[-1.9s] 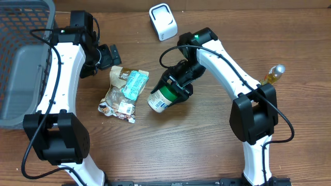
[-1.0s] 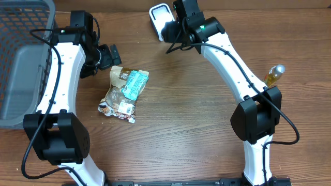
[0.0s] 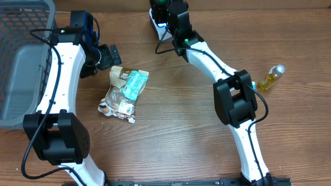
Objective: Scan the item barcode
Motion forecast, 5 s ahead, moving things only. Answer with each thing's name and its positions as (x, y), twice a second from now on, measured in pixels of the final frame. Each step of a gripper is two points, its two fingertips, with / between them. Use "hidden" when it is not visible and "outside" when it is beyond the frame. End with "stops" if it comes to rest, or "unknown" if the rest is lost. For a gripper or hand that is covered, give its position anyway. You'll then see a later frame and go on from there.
white jar with green lid: (160, 4) (159, 7) (169, 6) (179, 6) (210, 71) (228, 82) (230, 85) stops
robot's right gripper: outside (155, 7)/(167, 7) (156, 4)/(168, 3) (172, 4)/(186, 4) (206, 67)/(221, 68) (226, 81)/(239, 84) (224, 82)/(237, 85) (224, 83)/(238, 86) (222, 83)/(239, 86) (220, 65)/(238, 69) (196, 61)/(210, 64)

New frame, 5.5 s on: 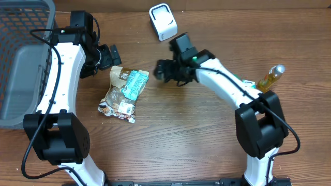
flat teal packet: (134, 85) (134, 85) (134, 85) (134, 85) (136, 85) (143, 85) (150, 86) (150, 86) (151, 86) (162, 88) (170, 90)
robot's right gripper: (154, 74)/(175, 76) (142, 76)/(151, 78) (131, 86)/(139, 87) (135, 88)/(143, 90) (138, 90)/(140, 91) (154, 88)/(154, 88) (162, 83)/(170, 86) (146, 87)/(149, 87) (146, 84)/(147, 84) (158, 87)/(159, 87) (168, 90)/(170, 90)

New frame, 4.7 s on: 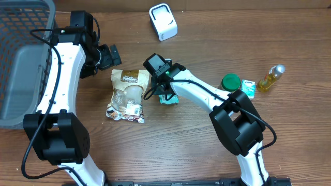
robot's right gripper: (163, 89)/(165, 89) (167, 86)/(168, 86) (170, 89)/(170, 89) (172, 100)/(172, 100) (172, 95)/(174, 95) (169, 104)/(169, 104) (165, 104)/(165, 104) (164, 75)/(164, 75) (163, 74)/(163, 74) (163, 74)/(163, 74) (156, 82)/(156, 82)

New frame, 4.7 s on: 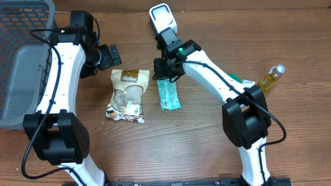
robot's left gripper: (95, 73)/(118, 63) (95, 73)/(118, 63) (95, 73)/(118, 63) (95, 73)/(118, 63) (97, 60)/(119, 51) (145, 75)/(145, 75) (160, 83)/(160, 83) (154, 83)/(154, 83) (157, 90)/(157, 90) (157, 89)/(157, 89) (156, 84)/(156, 84)
robot's right gripper: (160, 75)/(160, 75) (157, 85)/(157, 85) (173, 82)/(173, 82) (180, 83)/(182, 84) (180, 84)/(183, 84) (184, 86)/(186, 86) (185, 88)/(187, 88) (186, 90)/(186, 90) (182, 93)/(183, 93) (182, 96)/(184, 97) (182, 97)/(185, 97)

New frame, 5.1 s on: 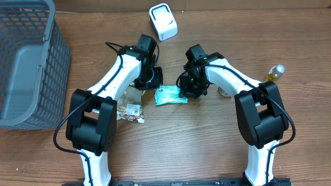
robot's left gripper: (157, 87)/(157, 87) (160, 91)/(160, 91) (162, 95)/(162, 95) (161, 94)/(161, 94) (161, 94)/(161, 94) (161, 94)/(161, 94) (161, 94)/(161, 94) (161, 94)/(161, 94) (161, 94)/(161, 94) (161, 93)/(161, 93) (155, 89)/(155, 89)
robot's right gripper: (182, 97)/(185, 97) (181, 97)/(185, 97) (181, 97)/(187, 98) (180, 95)/(191, 97) (180, 89)/(192, 92) (173, 91)/(182, 95) (174, 94)/(178, 96) (174, 95)/(179, 98) (173, 96)/(179, 99) (176, 97)/(177, 97) (176, 97)/(176, 97)

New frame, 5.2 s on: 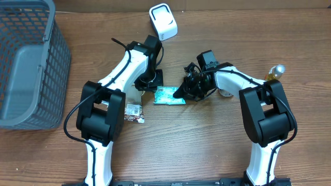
flat teal packet: (170, 96) (170, 96) (170, 96) (170, 96) (169, 86) (172, 43) (167, 12) hidden hidden hidden hidden
robot's left gripper: (154, 90)/(154, 90) (153, 94)/(153, 94) (112, 67)/(121, 65) (87, 72)/(110, 64) stops
robot's right gripper: (176, 97)/(176, 97) (176, 97)/(176, 97) (176, 97)/(176, 97) (175, 96)/(178, 98) (174, 92)/(174, 92) (184, 35)/(184, 35) (176, 8)/(176, 8) (174, 15)/(174, 15) (174, 16)/(174, 16) (171, 22)/(171, 22) (167, 24)/(167, 24)

